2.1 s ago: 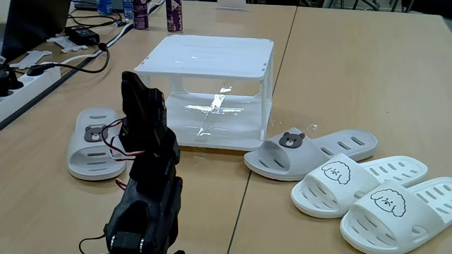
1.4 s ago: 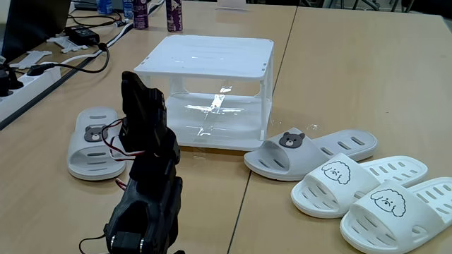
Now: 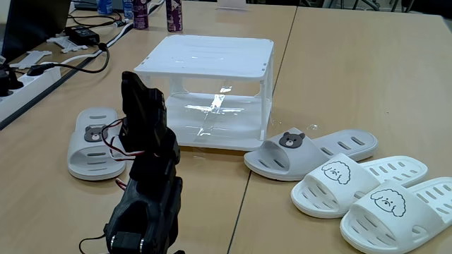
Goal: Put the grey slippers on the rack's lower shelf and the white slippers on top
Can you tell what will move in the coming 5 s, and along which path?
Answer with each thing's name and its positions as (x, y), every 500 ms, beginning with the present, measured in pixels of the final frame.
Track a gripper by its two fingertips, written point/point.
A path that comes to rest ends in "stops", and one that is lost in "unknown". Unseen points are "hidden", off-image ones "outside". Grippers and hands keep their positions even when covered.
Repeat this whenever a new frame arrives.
grey slipper with bear: (97, 144) (97, 144) (97, 144) (97, 144) (97, 144) (97, 144) (97, 144) (100, 143) (118, 137) (136, 132) (153, 125)
gripper: (127, 77)/(127, 76) (127, 77)/(127, 76) (127, 77)/(127, 76) (131, 68)/(131, 67) (189, 103)/(189, 104) (91, 139)/(91, 149) (87, 132)/(86, 150) (95, 125)/(93, 141) (94, 115)/(94, 116) (111, 113)/(111, 114) (154, 103)/(154, 104)

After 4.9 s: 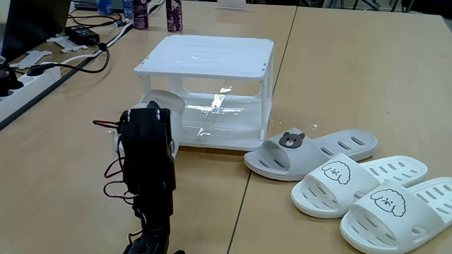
grey slipper with bear: (150, 127) (165, 119) (180, 111) stops
grey slipper with bear: (310, 154) (310, 154) (310, 154) (310, 154) (310, 154) (310, 154) (310, 154) (310, 154) (312, 150) (320, 131) (265, 130)
gripper: (154, 103)/(154, 103) (157, 88)/(157, 89) (176, 86)/(176, 87) (172, 82)/(168, 100) (169, 94)/(166, 114) (171, 113)/(171, 114) (252, 127)/(250, 138) (277, 126)/(274, 142) (308, 127)/(303, 142) (307, 104)/(307, 105) (263, 123)/(263, 123)

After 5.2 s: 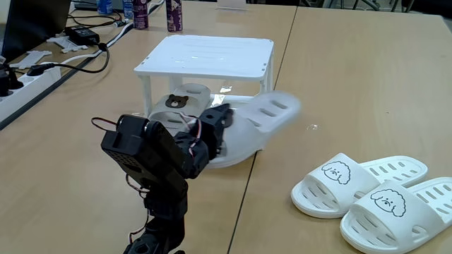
grey slipper with bear: (244, 130) (222, 123) (217, 116) (230, 116) (231, 121) stops
white slipper with dog: (356, 184) (356, 184) (356, 184) (356, 184) (356, 184) (356, 184) (356, 184) (356, 184) (365, 179) (388, 107) (308, 75)
gripper: (229, 106)/(229, 107) (189, 117)/(189, 117) (214, 91)/(214, 92) (229, 91)/(227, 101) (223, 101)/(219, 118) (230, 119)/(229, 119) (307, 173)/(307, 173) (340, 161)/(336, 178) (360, 156)/(360, 157) (384, 79)/(384, 79) outside

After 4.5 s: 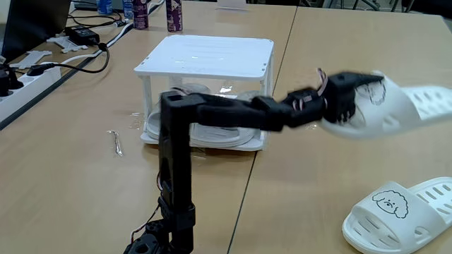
white slipper with dog: (388, 107) (308, 75) (228, 43) (148, 11) (165, 31) (178, 47) stops
white slipper with dog: (405, 215) (405, 215) (405, 215) (405, 215) (405, 215) (405, 215) (405, 215) (405, 215) (405, 215) (405, 215) (412, 206)
gripper: (384, 79)/(384, 79) outside outside outside (182, 20)/(180, 31) (181, 25)/(178, 44) (204, 10)/(202, 21) (238, 103)/(237, 108) (342, 199)/(341, 202) (389, 201)/(385, 215) (408, 177)/(406, 184)

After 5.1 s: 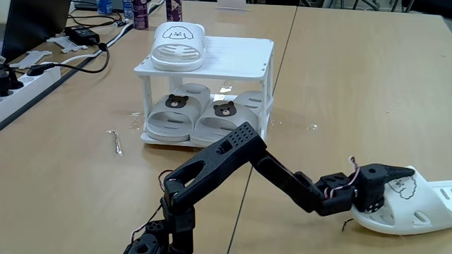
white slipper with dog: (414, 203) (410, 88) (296, 40) (215, 6) (236, 42) (235, 49) (231, 51) (227, 53) stops
gripper: (415, 172)/(415, 173) (416, 58)/(416, 59) outside outside (231, 20)/(231, 21) (229, 30)/(225, 50) (226, 32)/(222, 47) (219, 37)/(215, 52) outside (176, 28)/(176, 28) (126, 66)/(126, 66)

